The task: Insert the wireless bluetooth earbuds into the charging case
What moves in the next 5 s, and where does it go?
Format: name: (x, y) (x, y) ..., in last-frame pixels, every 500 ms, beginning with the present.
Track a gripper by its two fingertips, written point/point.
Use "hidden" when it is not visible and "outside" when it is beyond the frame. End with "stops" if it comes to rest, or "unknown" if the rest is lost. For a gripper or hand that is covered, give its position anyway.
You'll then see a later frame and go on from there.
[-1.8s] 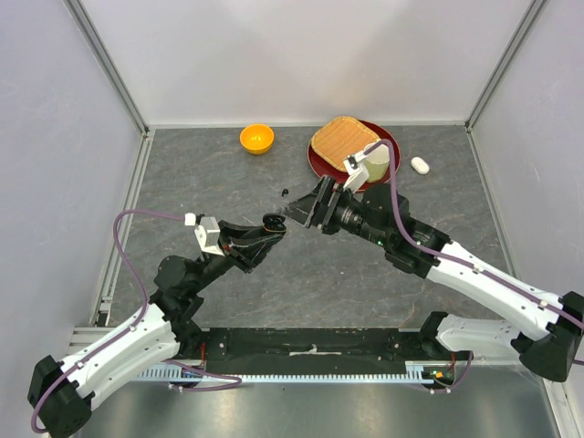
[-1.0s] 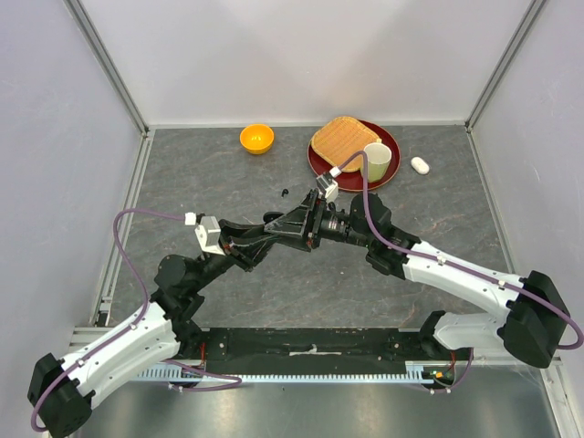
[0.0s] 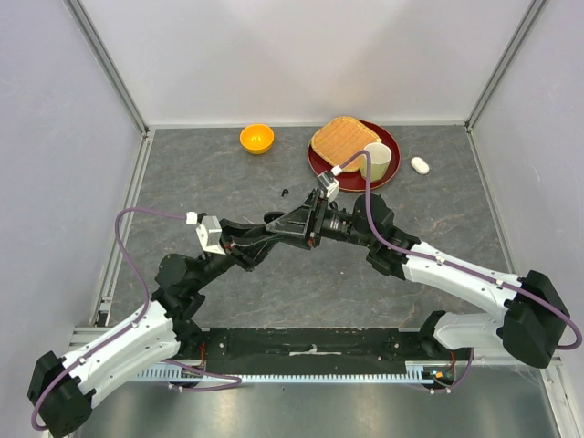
black charging case: (273, 221) (272, 220) (272, 219) (273, 219) (272, 220) (272, 220) (259, 228) (241, 234) (237, 237) stops
robot's left gripper: (279, 226)/(283, 232) (278, 225)/(282, 231) (278, 225)/(282, 231) (280, 225)/(283, 231) (280, 223)/(285, 231) (281, 224)/(285, 231) (268, 230)/(272, 236) (248, 234)/(253, 240) (244, 238)/(249, 244) stops
robot's right gripper: (268, 226)/(272, 234) (269, 226)/(271, 232) (269, 226)/(272, 231) (270, 226)/(274, 231) (270, 227)/(273, 232) (269, 226)/(274, 232) (280, 220)/(293, 226) (296, 187)/(321, 198) (279, 187)/(302, 196) (279, 184)/(293, 191) (283, 187)/(294, 192)

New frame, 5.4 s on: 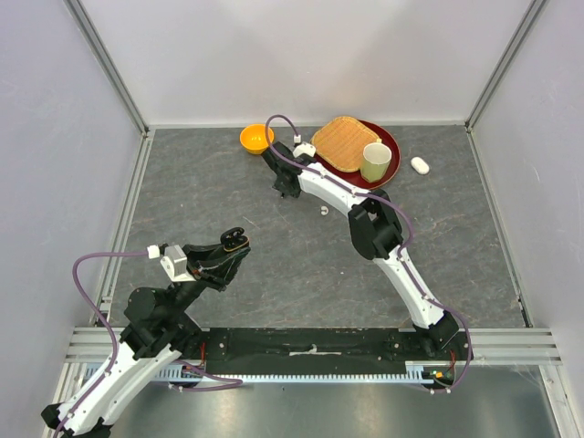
black earbud: (285, 193) (285, 193) (285, 193) (285, 193) (285, 193) (285, 195) (285, 196) hidden hidden hidden (333, 267)
robot's right gripper: (285, 188)/(294, 192) (287, 188)/(294, 191) (284, 188)/(295, 191) (285, 189)/(294, 192) (285, 190)/(293, 194) (286, 191)/(293, 194) (287, 192)/(291, 194) (289, 197)/(293, 198) (321, 242)/(325, 242) (331, 262)/(340, 261) (330, 261)/(340, 262)

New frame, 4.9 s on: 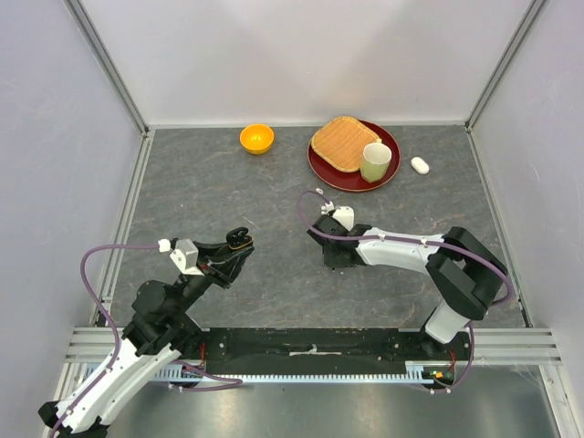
black charging case: (239, 238) (240, 238) (240, 238) (240, 238) (240, 238) (242, 238) (242, 238) (243, 238) (243, 238) (247, 240) (262, 237)
black earbud: (333, 267) (333, 267) (333, 267) (333, 267) hidden hidden hidden (333, 267) (333, 267) (334, 266) (320, 222)
robot's left gripper: (247, 240)/(252, 245) (248, 240)/(253, 245) (248, 240)/(253, 245) (248, 240)/(253, 245) (248, 240)/(253, 245) (249, 240)/(254, 245) (250, 240)/(255, 245) (250, 240)/(255, 246) (250, 240)/(255, 246) (254, 242)/(259, 247) (270, 240)/(274, 246)
robot's right gripper: (330, 261)/(340, 261) (331, 260)/(340, 262) (331, 261)/(339, 262) (330, 261)/(339, 263) (331, 262)/(339, 264) (332, 262)/(338, 263) (331, 261)/(339, 262) (330, 262)/(338, 262) (332, 262)/(337, 262) (334, 256)/(339, 257) (323, 211)/(327, 212)

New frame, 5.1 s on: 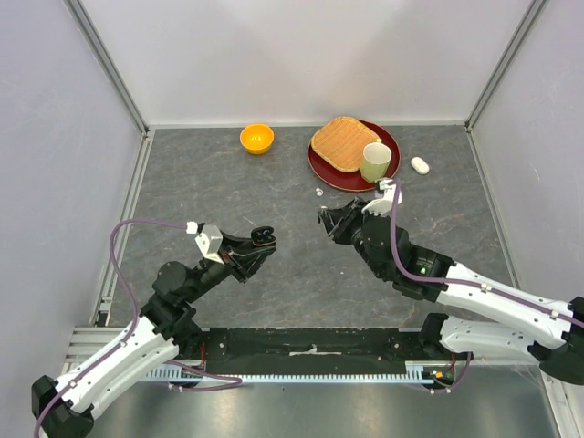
black earbud: (318, 217) (296, 221) (280, 224) hidden hidden hidden hidden hidden hidden hidden hidden
robot's left gripper: (271, 240)/(275, 246) (273, 237)/(277, 243) (271, 234)/(276, 240) (272, 232)/(277, 238) (271, 230)/(276, 236) stops
robot's right gripper: (321, 210)/(326, 211) (299, 213)/(303, 213) (275, 221)/(279, 220) (262, 220)/(266, 219) (258, 223)/(262, 222) (256, 227)/(260, 226) (252, 220)/(257, 219) (254, 218)/(259, 217) (253, 220)/(257, 219) (256, 225)/(260, 224) (242, 228)/(271, 219)

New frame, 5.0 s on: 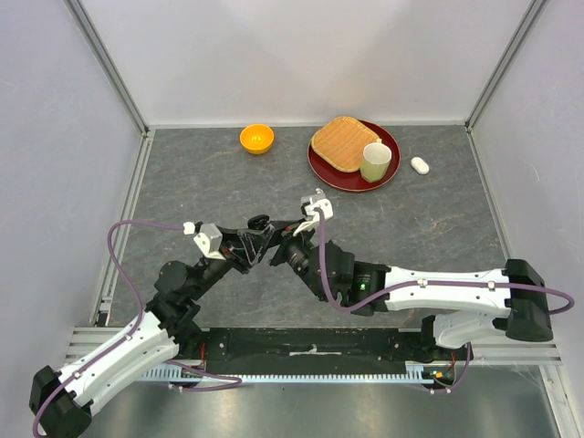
black charging case: (259, 225) (264, 232) (270, 242) (272, 247) (271, 246) (274, 244) (283, 240) stops
black earbud: hidden (269, 235) (274, 243) (276, 249) hidden hidden hidden hidden hidden hidden hidden
robot's left gripper: (267, 228)/(272, 233) (271, 233)/(275, 240) (280, 245)/(283, 253) (282, 251)/(284, 259) (277, 247)/(279, 255) (277, 243)/(281, 248) (284, 248)/(289, 248) (290, 240)/(294, 238) (291, 246)/(295, 243) (291, 248)/(295, 245) (288, 247)/(300, 238)
robot's right gripper: (241, 228)/(270, 220) (281, 184)/(314, 185) (270, 217)/(301, 210) (268, 224)/(298, 217) (265, 236)/(291, 228) (286, 232)/(314, 233) (331, 227)/(359, 238) (341, 229)/(368, 239) (346, 226)/(373, 237) stops

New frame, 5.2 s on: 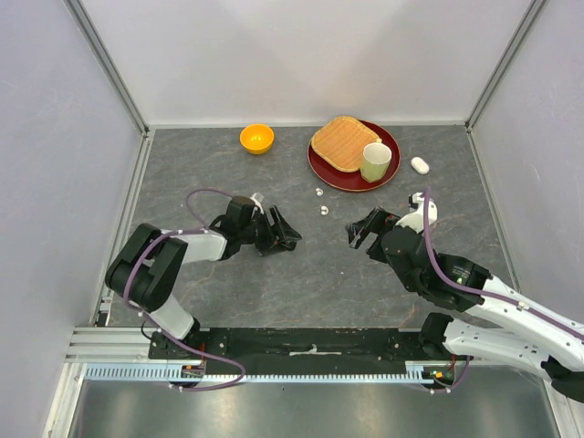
robot's left gripper: (285, 247)/(299, 236) (269, 250)/(289, 241) (245, 232)/(270, 230) (237, 235)/(263, 239) (236, 235)/(262, 240) (231, 232)/(257, 237) (233, 234)/(259, 239) (235, 236)/(261, 240) (235, 236)/(262, 241) (237, 237)/(263, 242) (235, 233)/(260, 238)
robot's right gripper: (349, 225)/(377, 235) (362, 212)/(397, 215) (400, 193)/(432, 204) (417, 175)/(442, 191) (436, 160)/(466, 168) (445, 145)/(475, 147) (421, 161)/(445, 158) (414, 167)/(436, 162) (410, 169)/(424, 165) (413, 170)/(423, 168) (423, 166)/(434, 167)

